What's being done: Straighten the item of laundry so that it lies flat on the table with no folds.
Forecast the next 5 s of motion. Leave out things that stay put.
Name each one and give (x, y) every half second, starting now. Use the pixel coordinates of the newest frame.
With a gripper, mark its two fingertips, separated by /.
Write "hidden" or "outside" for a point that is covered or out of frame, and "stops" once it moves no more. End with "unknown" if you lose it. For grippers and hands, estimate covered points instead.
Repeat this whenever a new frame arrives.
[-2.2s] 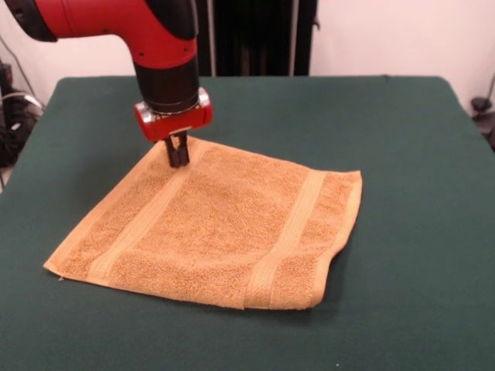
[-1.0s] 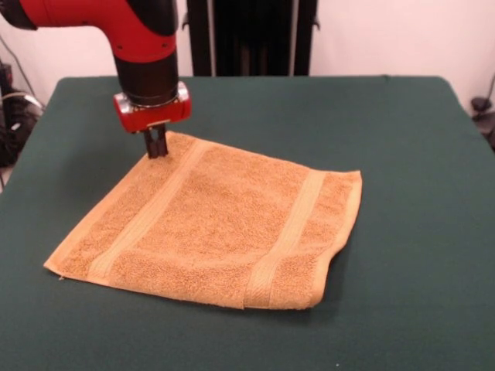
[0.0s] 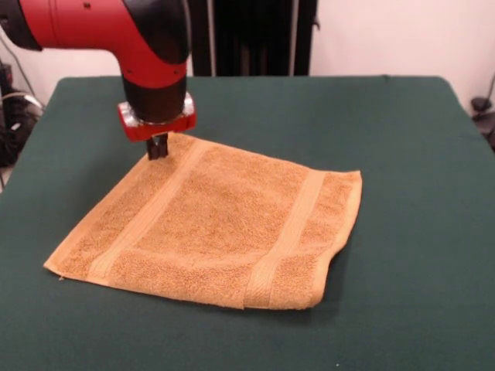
orange towel: (217, 223) (217, 223) (217, 223) (217, 223) (216, 222) (214, 220) (210, 217) (203, 212) (161, 174) (138, 149) (138, 149)
gripper: (163, 159)/(163, 159) (162, 159)/(162, 159) (162, 159)/(162, 159) (161, 159)/(161, 159) (158, 158)/(158, 158) (156, 157)/(156, 157) (155, 156)/(155, 156) (138, 146)/(138, 146) (102, 119)/(102, 119) (90, 99)/(90, 99) (91, 100)/(91, 100)

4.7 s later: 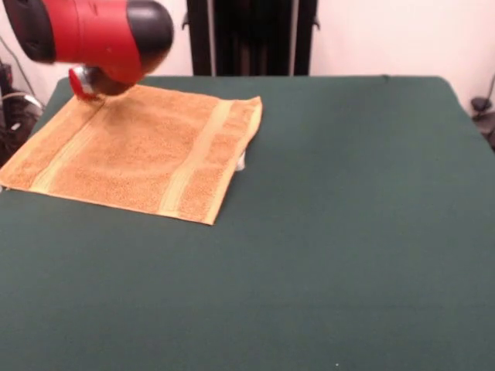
orange towel: (138, 149) (138, 149) (140, 151) (144, 154) (146, 156) (147, 156) (146, 158) (145, 158) (144, 158) (143, 156) (130, 150)
gripper: (90, 99)/(90, 99) (91, 100)/(91, 100) (101, 111)/(101, 111) (126, 125)/(126, 125) (137, 123)/(137, 123) (140, 123)/(140, 123) (134, 136)/(134, 136) (132, 136)/(132, 136) (130, 135)/(130, 135) (113, 129)/(113, 129) (68, 109)/(68, 109)

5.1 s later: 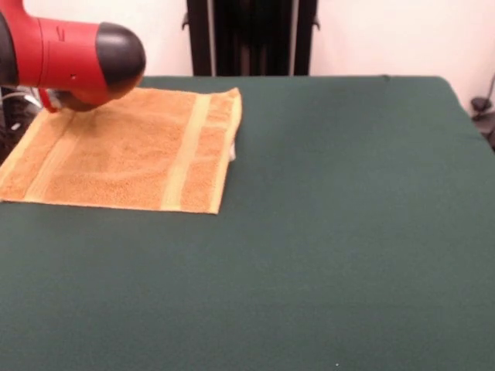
orange towel: (127, 149) (116, 140) stops
gripper: (60, 105)/(60, 105) (44, 100)/(44, 100) (43, 103)/(43, 103) (34, 89)/(34, 89) (35, 70)/(35, 70) (69, 85)/(69, 85) (84, 81)/(84, 81) (121, 105)/(121, 105) (189, 139)/(189, 139) (240, 142)/(240, 142) (232, 124)/(232, 124)

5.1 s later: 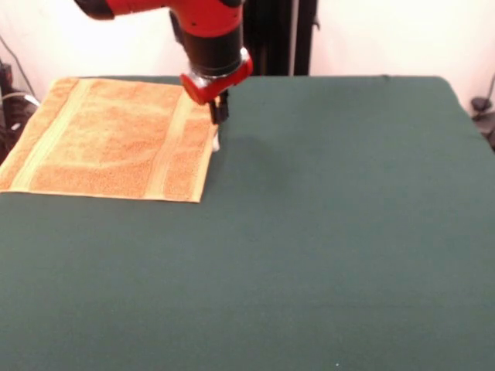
gripper: (225, 120)/(225, 120) (202, 114)/(202, 114) (201, 121)/(201, 121) (201, 121)/(201, 121) (201, 122)/(201, 122) (201, 123)/(201, 123) stops

